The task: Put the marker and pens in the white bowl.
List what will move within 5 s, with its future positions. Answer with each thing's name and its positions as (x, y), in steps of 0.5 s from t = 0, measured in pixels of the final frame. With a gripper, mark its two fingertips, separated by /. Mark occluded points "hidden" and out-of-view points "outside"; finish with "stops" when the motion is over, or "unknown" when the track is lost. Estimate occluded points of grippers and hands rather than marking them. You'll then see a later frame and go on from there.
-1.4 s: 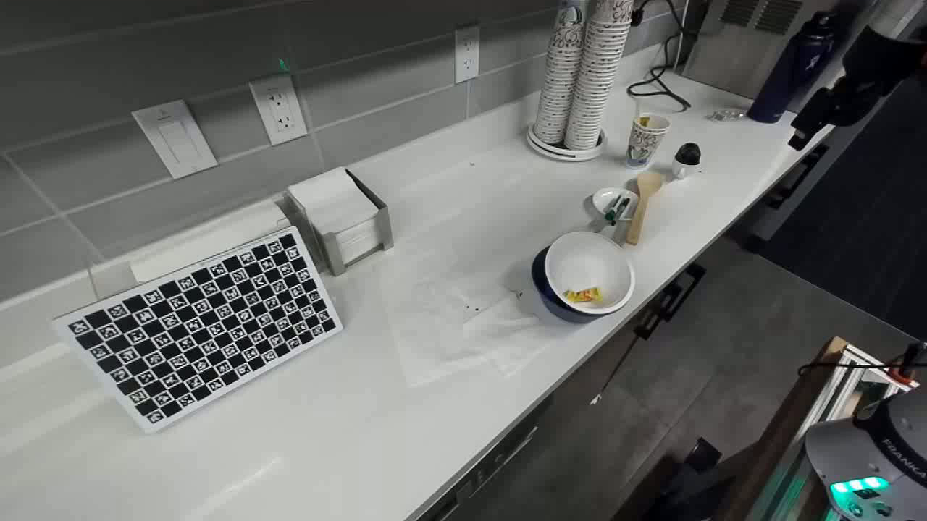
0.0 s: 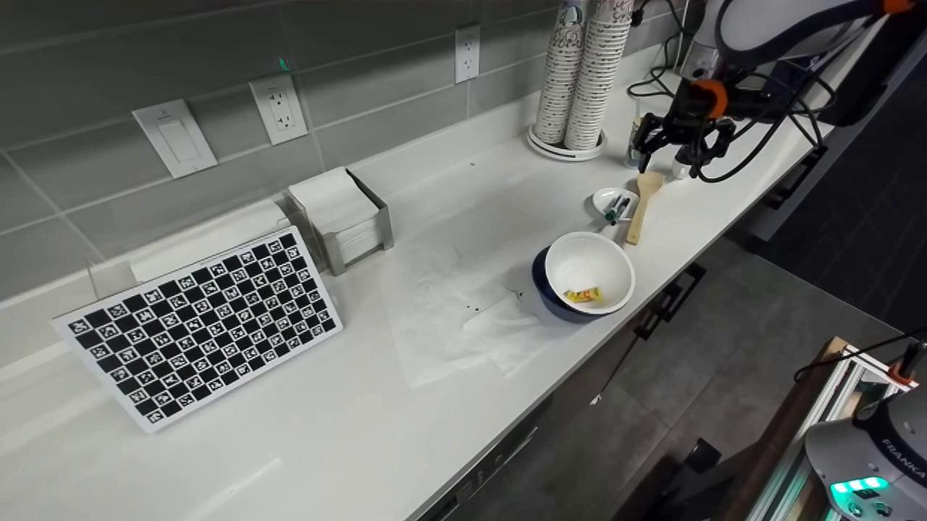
green-capped marker: (614, 210) (614, 210) (614, 210) (614, 210) (614, 210) (614, 207) (614, 193) (614, 179) (622, 161) (630, 155) (631, 177)
grey and black pen: (620, 219) (620, 219) (620, 219) (620, 219) (620, 219) (619, 216) (615, 204) (610, 191) (612, 176) (617, 176) (621, 202)
gripper: (691, 175)/(644, 171) (682, 181)/(636, 171) (650, 196)/(614, 178) (635, 207)/(607, 191) (630, 213)/(605, 198) (622, 216)/(603, 205) (614, 212)/(609, 209) (613, 204)/(608, 201) (612, 178)/(606, 175) (616, 180)/(609, 178) (621, 184)/(614, 183)

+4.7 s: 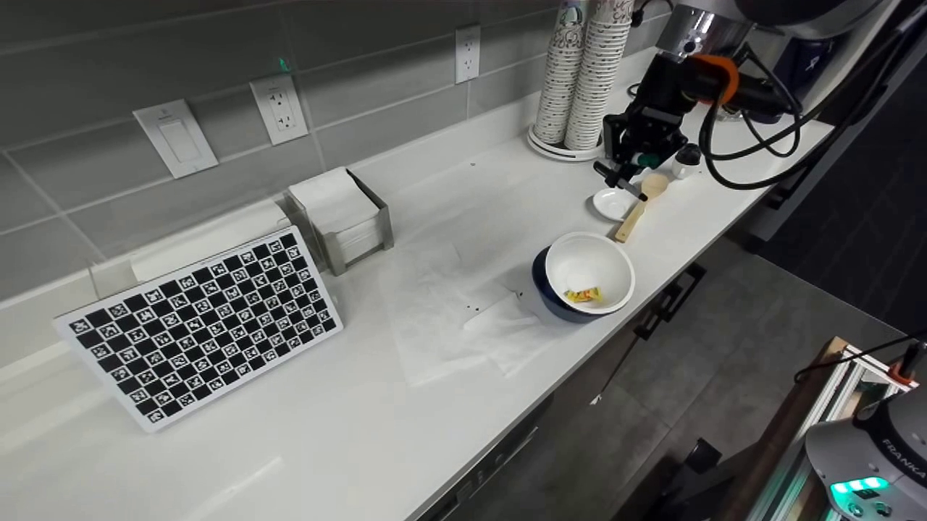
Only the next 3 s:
green-capped marker: (633, 156) (630, 195) (627, 233) (612, 247) (597, 264) (592, 288) (595, 292)
grey and black pen: (620, 181) (622, 220) (624, 259) (610, 272) (596, 286) (590, 297) (591, 300)
gripper: (619, 186)/(611, 184) (615, 202)/(608, 202) (621, 261)/(614, 263) (603, 277)/(596, 278) (594, 283)/(588, 285) (602, 277)/(579, 283) (619, 246)/(578, 257)

